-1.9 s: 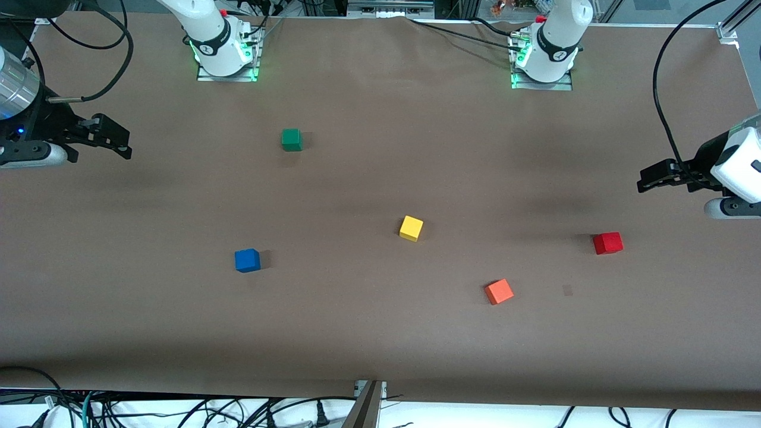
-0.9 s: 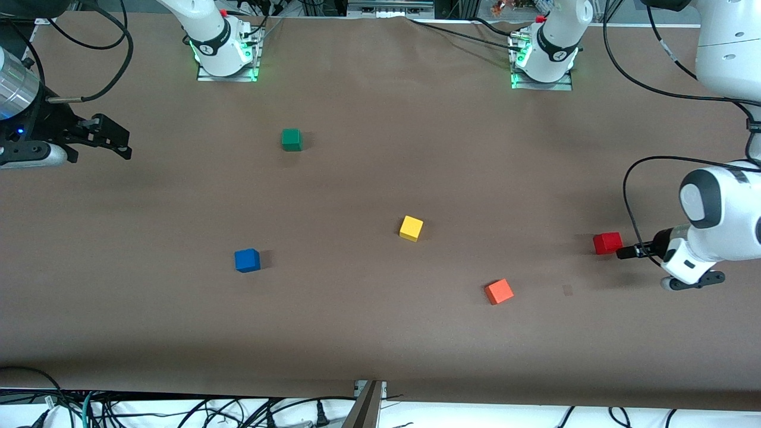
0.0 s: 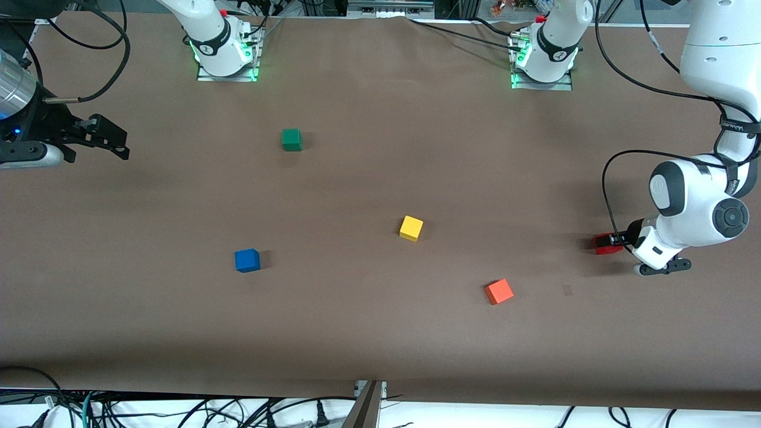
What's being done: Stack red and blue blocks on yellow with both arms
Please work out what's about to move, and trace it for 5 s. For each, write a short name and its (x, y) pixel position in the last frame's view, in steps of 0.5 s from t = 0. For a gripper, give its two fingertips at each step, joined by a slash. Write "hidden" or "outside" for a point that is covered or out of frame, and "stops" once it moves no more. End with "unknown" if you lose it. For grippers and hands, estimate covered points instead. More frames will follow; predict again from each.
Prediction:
red block: (608, 243) (606, 245) (557, 246) (462, 228) (416, 216) (413, 219) stops
robot's left gripper: (598, 243)/(626, 239) (602, 242)/(620, 241) (570, 250)/(590, 250) (445, 221)/(465, 224) (394, 203)/(412, 209) (396, 208)/(414, 214) (400, 212)/(418, 218) (403, 216)/(421, 222) (403, 216)/(421, 222) (404, 216)/(422, 223) (399, 217)/(428, 227)
robot's right gripper: (76, 158)/(125, 156) (76, 158)/(125, 156) (76, 158)/(125, 156) (79, 161)/(127, 158) (101, 192)/(146, 188) (112, 205)/(155, 203) (128, 216)/(169, 214) (153, 234)/(191, 232) (207, 259)/(241, 254) (226, 266)/(258, 261) (229, 265)/(257, 260)

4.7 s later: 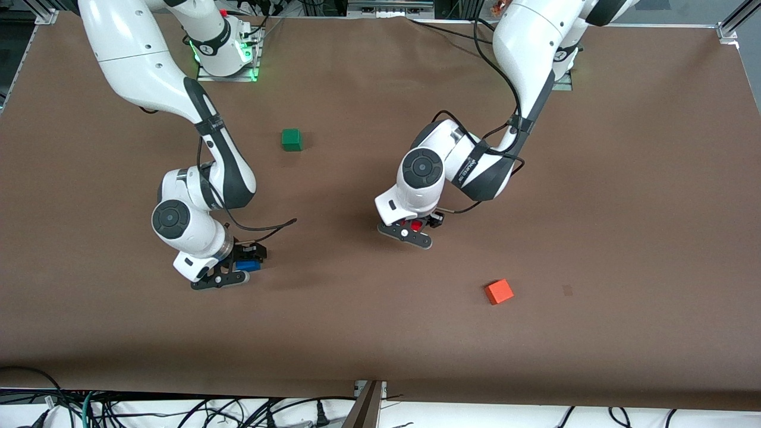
blue block: (247, 260) (247, 260) (253, 259) (307, 244) (362, 230) (404, 220) (409, 221) stops
robot's left gripper: (403, 216)/(423, 223) (407, 219)/(441, 230) (518, 261)/(563, 262) (638, 260)/(684, 249) (649, 217)/(694, 205) (649, 198)/(695, 190) (642, 190)/(687, 183) stops
robot's right gripper: (228, 265)/(259, 260) (231, 265)/(255, 261) (236, 264)/(255, 262) (267, 243)/(288, 245) (346, 221)/(366, 226) (396, 219)/(415, 225) (400, 218)/(419, 224) (404, 213)/(422, 220) (402, 215)/(420, 221) (397, 212)/(425, 222) (388, 211)/(420, 224)

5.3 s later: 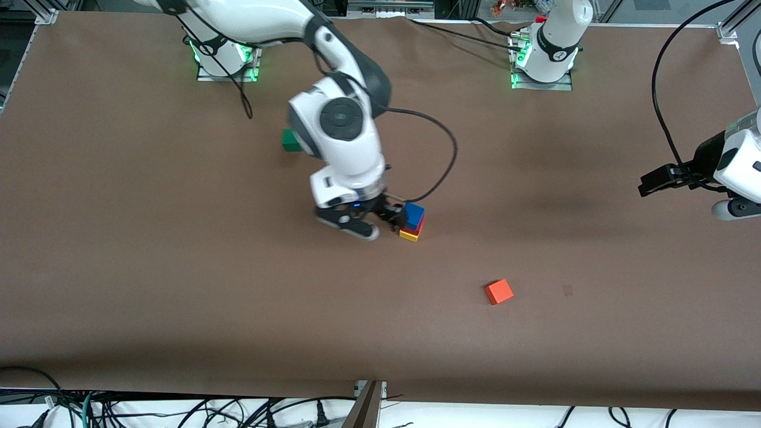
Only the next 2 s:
robot's right gripper: (358, 214)/(391, 229) (234, 209)/(271, 225) (108, 157)/(149, 164) (105, 145)/(148, 147) (128, 146)/(173, 143)

